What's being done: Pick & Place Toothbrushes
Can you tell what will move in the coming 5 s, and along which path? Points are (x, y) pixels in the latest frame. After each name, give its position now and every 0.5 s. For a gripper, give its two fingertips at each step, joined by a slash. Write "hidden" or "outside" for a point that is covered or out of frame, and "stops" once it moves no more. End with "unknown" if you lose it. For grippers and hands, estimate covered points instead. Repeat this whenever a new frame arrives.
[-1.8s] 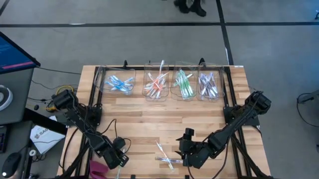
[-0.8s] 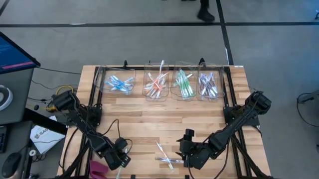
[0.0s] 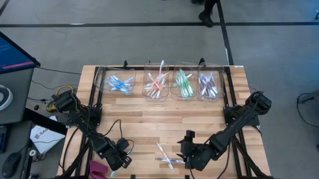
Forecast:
green toothbrush: (122, 162) (127, 153) (135, 139) (142, 129) (143, 126) (141, 117) (139, 108) (144, 108) (150, 108) (149, 109) (151, 111)
robot's left gripper: (126, 155)/(126, 155) (130, 151)/(130, 151) (138, 136)/(138, 136) (140, 129)/(140, 129) (143, 125)/(143, 125) (139, 109)/(139, 109) (137, 105)/(136, 106) (143, 106)/(143, 106) (150, 106)/(150, 107) (150, 107)/(150, 108) (151, 106)/(150, 110)
robot's right gripper: (177, 154)/(178, 143) (179, 157)/(179, 147) (173, 156)/(173, 145) (158, 134)/(160, 123) (156, 124)/(157, 114) (155, 116)/(157, 106) (150, 118)/(151, 107) (147, 118)/(147, 108) (147, 118)/(147, 108) (148, 111)/(148, 110) (151, 113)/(151, 113)

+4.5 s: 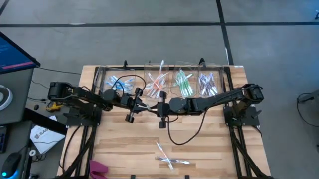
green toothbrush: (149, 109) (151, 111) (175, 103) (178, 96) (181, 89) (183, 84) stops
robot's left gripper: (150, 107)/(150, 108) (151, 106)/(150, 110) (153, 101)/(152, 108) (154, 103)/(152, 110) (154, 105)/(152, 111) (154, 111)/(152, 117) (158, 118)/(156, 125) (157, 129)/(153, 135) (160, 139)/(157, 145) (161, 146)/(157, 151) (161, 143)/(158, 148)
robot's right gripper: (148, 111)/(148, 110) (151, 113)/(151, 113) (171, 102)/(171, 102) (182, 82)/(183, 82) (183, 82)/(186, 80) (180, 86)/(185, 81) (180, 111)/(184, 104) (185, 117)/(189, 110) (181, 128)/(184, 120) (176, 133)/(179, 125) (173, 135)/(176, 128)

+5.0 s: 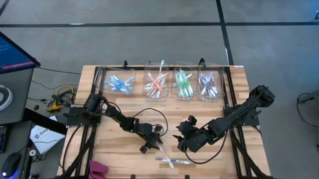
orange toothbrush: (165, 155) (170, 143) (167, 109) (155, 75) (158, 78) stops
purple toothbrush: (172, 161) (178, 155) (178, 155) (178, 155) (178, 155) (178, 155) (178, 155) (178, 155) (178, 155) (178, 154) (177, 152)
robot's left gripper: (161, 143)/(158, 148) (161, 139)/(160, 140) (158, 105)/(158, 106) (148, 77)/(148, 78) (153, 81)/(153, 82) (153, 81)/(155, 84) (153, 85)/(155, 90) (153, 107)/(153, 113) (149, 127)/(147, 132) (148, 138)/(146, 144) (150, 140)/(148, 145)
robot's right gripper: (173, 135)/(176, 128) (174, 136)/(177, 128) (181, 117)/(184, 110) (186, 106)/(190, 99) (187, 102)/(192, 96) (188, 102)/(192, 96) (188, 108)/(191, 101) (181, 135)/(182, 127) (177, 150)/(177, 142) (181, 157)/(180, 150) (180, 152)/(180, 151)

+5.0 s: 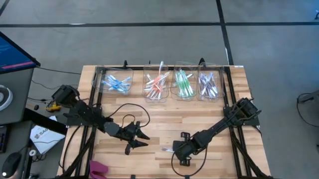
purple toothbrush: (177, 152) hidden hidden (180, 108) (191, 99) (201, 89) (207, 84) stops
robot's left gripper: (150, 140)/(148, 145) (148, 145)/(146, 150) (147, 143)/(144, 149) (142, 130)/(140, 136) (139, 118)/(138, 124) (140, 113)/(140, 119) (140, 113)/(140, 119) (140, 112)/(140, 118) (139, 108)/(139, 111) (134, 106)/(134, 106) (132, 104)/(132, 104)
robot's right gripper: (180, 152)/(180, 151) (183, 143)/(183, 142) (179, 126)/(179, 125) (183, 106)/(184, 105) (207, 86)/(207, 86) (209, 78)/(210, 78) (207, 83)/(212, 81) (202, 91)/(208, 84) (206, 102)/(209, 96) (213, 106)/(213, 106) (207, 107)/(207, 107)

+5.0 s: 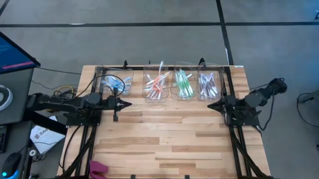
robot's left gripper: (132, 104)/(132, 104) (131, 105)/(131, 105) (128, 110)/(128, 110) (127, 110)/(127, 110) (127, 110)/(127, 110) (125, 112)/(125, 112) (125, 109)/(125, 109) (125, 108)/(125, 108) (127, 110)/(127, 110) (129, 112)/(129, 112) (129, 112)/(129, 113)
robot's right gripper: (207, 107)/(207, 107) (201, 112)/(201, 112) (199, 113)/(199, 113) (200, 116)/(200, 116) (198, 112)/(198, 112) (198, 109)/(198, 109) stops

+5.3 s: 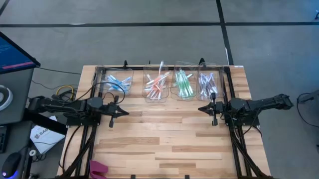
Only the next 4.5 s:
robot's left gripper: (129, 114)/(129, 114) (128, 113)/(128, 113) (124, 109)/(124, 109) stops

